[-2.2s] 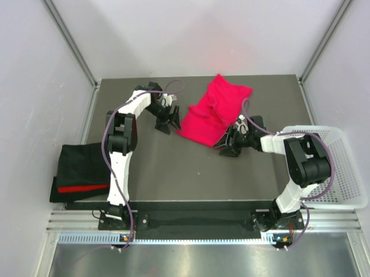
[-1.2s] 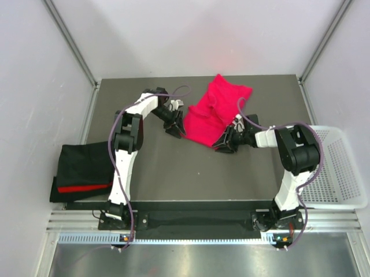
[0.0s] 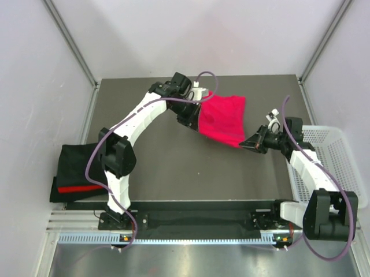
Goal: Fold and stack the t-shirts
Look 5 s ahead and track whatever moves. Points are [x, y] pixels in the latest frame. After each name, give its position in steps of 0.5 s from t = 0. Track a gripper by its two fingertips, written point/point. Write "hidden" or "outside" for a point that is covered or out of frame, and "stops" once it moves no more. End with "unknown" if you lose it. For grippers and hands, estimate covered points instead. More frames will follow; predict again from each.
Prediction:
bright pink-red t-shirt: [221, 118] [221, 116] [221, 114] [221, 112] [220, 113] [220, 113] [220, 114] [213, 125] [186, 151] [152, 152] [120, 145]
robot's left gripper: [198, 131]/[198, 131] [198, 119]/[198, 119] [202, 105]/[202, 105] [186, 83]/[198, 85] [178, 100]/[188, 99] [195, 112]/[201, 109] [208, 118]/[211, 116] [201, 134]/[201, 134] [172, 149]/[172, 149] [139, 143]/[139, 143] [114, 135]/[114, 135]
robot's right gripper: [240, 144]/[240, 144] [240, 124]/[240, 124] [241, 111]/[241, 111] [244, 87]/[246, 93] [220, 104]/[226, 107] [223, 117]/[232, 121] [223, 117]/[232, 121] [235, 118]/[248, 115] [246, 124]/[263, 116] [249, 127]/[267, 118] [248, 133]/[265, 124]

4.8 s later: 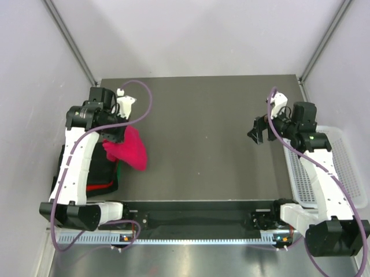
bright pink-red t-shirt: [127, 147] [107, 140] [96, 147] [85, 158] [78, 159] [75, 159] stops
robot's left gripper: [123, 140]/[123, 140] [97, 134]/[97, 134] [82, 148]/[82, 148] [68, 162]/[68, 162] [54, 152]/[73, 157] [77, 138]/[94, 144] [96, 150]/[110, 156] [96, 157]/[105, 161] [99, 159]/[99, 159] [99, 157]/[106, 160] [101, 161]/[101, 161]

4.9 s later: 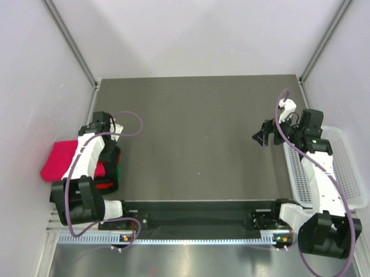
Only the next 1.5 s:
bright pink-red t-shirt: [73, 161] [77, 161] [82, 161] [87, 160]
robot's left gripper: [101, 161]/[102, 162] [104, 152]/[104, 152] [107, 152]/[111, 154] [99, 121]/[122, 128]

